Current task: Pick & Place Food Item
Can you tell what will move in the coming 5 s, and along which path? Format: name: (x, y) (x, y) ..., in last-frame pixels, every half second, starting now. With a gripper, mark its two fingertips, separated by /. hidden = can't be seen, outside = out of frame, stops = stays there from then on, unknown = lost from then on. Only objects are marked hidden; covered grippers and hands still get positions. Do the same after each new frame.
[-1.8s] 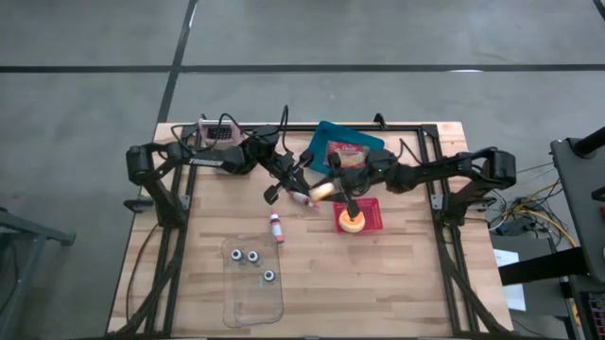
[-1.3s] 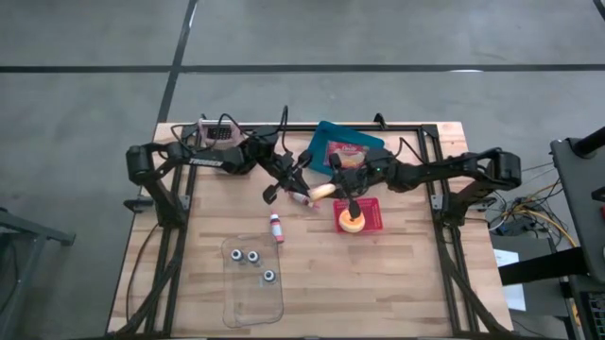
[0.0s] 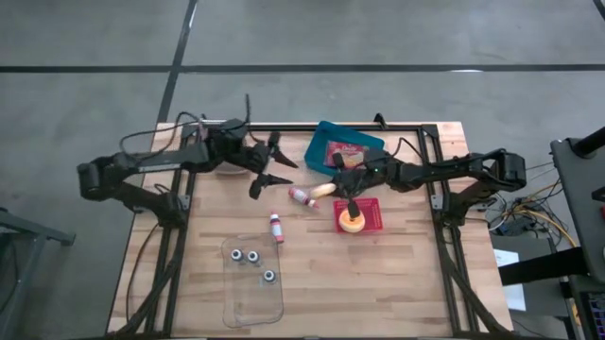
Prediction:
pink frosted donut: (322, 191) (333, 180) (348, 194) (357, 204) (365, 212) (367, 212) (365, 210) (365, 208) hidden hidden (367, 212)
robot's left gripper: (298, 168)/(293, 183) (281, 164)/(280, 178) (280, 164)/(280, 178) (280, 164)/(280, 178) (280, 164)/(280, 178) (280, 164)/(280, 178) (280, 164)/(280, 178) (280, 164)/(280, 178) (280, 164)/(280, 178) (279, 164)/(279, 179) (266, 172)/(264, 187)
robot's right gripper: (316, 193)/(316, 193) (330, 178)/(330, 178) (347, 190)/(347, 190) (359, 209)/(360, 208) (364, 212)/(364, 211) (367, 210)/(367, 209) (361, 214)/(363, 206) (359, 209)/(362, 199) (358, 214)/(361, 203) (348, 213)/(352, 201) (333, 217)/(335, 205)

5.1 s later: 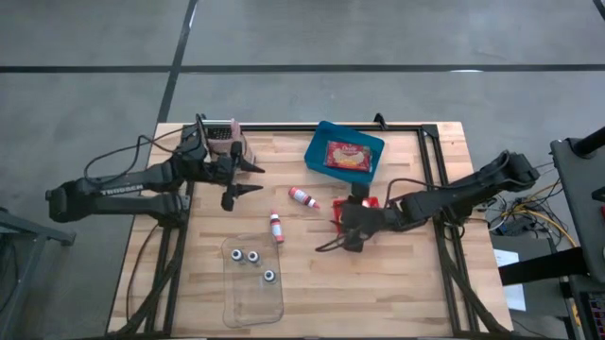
robot's right gripper: (330, 220)/(332, 207) (325, 214)/(327, 202) (317, 218)/(319, 206) (312, 215)/(314, 205) (311, 208)/(314, 197) (311, 209)/(313, 199) (310, 208)/(312, 198) (310, 209)/(312, 199) (311, 207)/(312, 202) stops

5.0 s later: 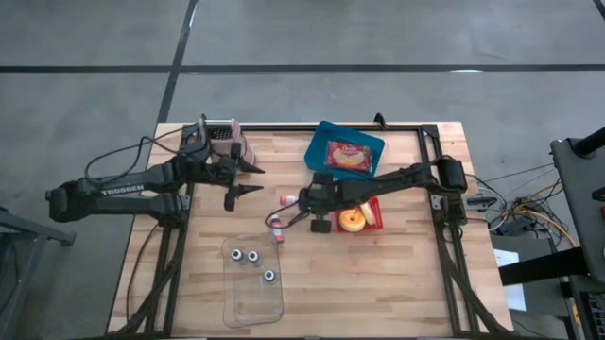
pink bottle with white label: (295, 201) (291, 196) (282, 207) (279, 208) (282, 210) (284, 210) (284, 209) (283, 208) stops
robot's left gripper: (265, 173)/(263, 187) (258, 176)/(257, 190) (256, 188)/(252, 202) (260, 200)/(257, 214) (267, 200)/(266, 213) (276, 202)/(275, 216) (277, 206)/(277, 219) (279, 205)/(279, 217) (279, 204)/(279, 211) stops
robot's right gripper: (311, 203)/(311, 202) (307, 199)/(307, 198) (300, 206)/(300, 205) (298, 206)/(298, 205) (301, 208)/(301, 207) (302, 208)/(302, 207) (302, 207)/(302, 206) (302, 206)/(301, 205) (301, 206)/(301, 204) (300, 206)/(300, 203) (313, 204)/(313, 193)

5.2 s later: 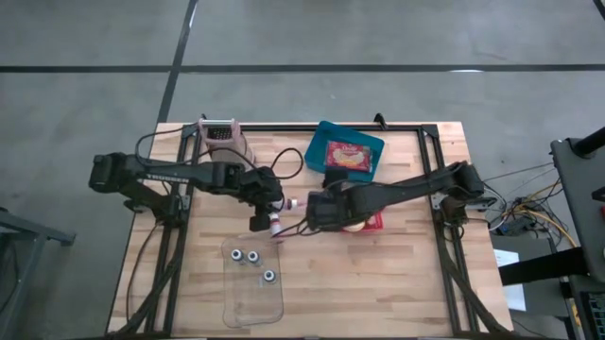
pink bottle with white label: (282, 204) (267, 200) (251, 195) (247, 210) (246, 208) (246, 207) (246, 207) (250, 207) (254, 207) stops
robot's left gripper: (278, 202)/(278, 209) (280, 193)/(280, 200) (257, 197)/(257, 203) (250, 208)/(251, 216) (250, 205)/(251, 212) (249, 205)/(250, 211) (249, 205)/(250, 212) (252, 203)/(253, 210) (261, 205)/(262, 212) stops
robot's right gripper: (321, 196)/(323, 185) (320, 203)/(324, 191) (314, 221)/(314, 208) (312, 221)/(312, 208) (294, 216)/(291, 200) (272, 215)/(267, 199) (261, 212)/(257, 196) (260, 214)/(255, 198) (266, 215)/(261, 200) stops

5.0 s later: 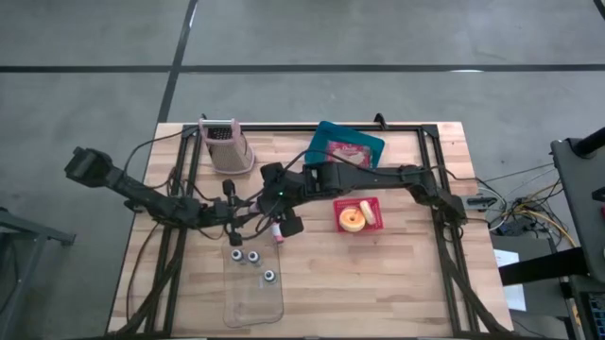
pink bottle with white label: (258, 208) (259, 208) (259, 208) (259, 208) (262, 215) (268, 232) (270, 244) (267, 251) stops
robot's left gripper: (262, 205)/(263, 212) (263, 205)/(263, 212) (263, 205)/(263, 212) (262, 205)/(263, 212) (256, 201)/(258, 216) (249, 193)/(252, 208) stops
robot's right gripper: (265, 213)/(261, 200) (268, 210)/(265, 201) (268, 208)/(266, 201) (268, 207)/(266, 201) (269, 208)/(267, 201) (281, 231)/(278, 224) (280, 247)/(277, 241) (278, 250)/(274, 245) stops

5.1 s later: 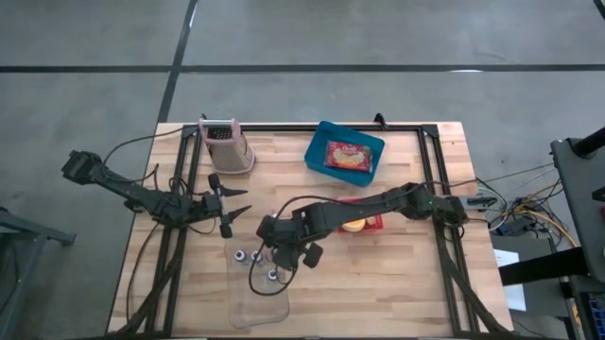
robot's left gripper: (248, 192)/(252, 206) (248, 192)/(252, 206) (248, 192)/(252, 206) (249, 196)/(252, 210) (250, 198)/(252, 212) (250, 198)/(252, 212) (250, 198)/(252, 212) (250, 199)/(252, 213) (251, 188)/(253, 202) (264, 186)/(267, 200) (276, 196)/(277, 210)
robot's right gripper: (282, 253)/(276, 249) (283, 252)/(275, 246) (282, 249)/(274, 243) (275, 242)/(269, 232) (259, 223)/(254, 213) (253, 210)/(250, 198) (306, 200)/(305, 188) (334, 206)/(334, 196) (339, 203)/(339, 192) (332, 199)/(333, 189) (327, 207)/(327, 197)

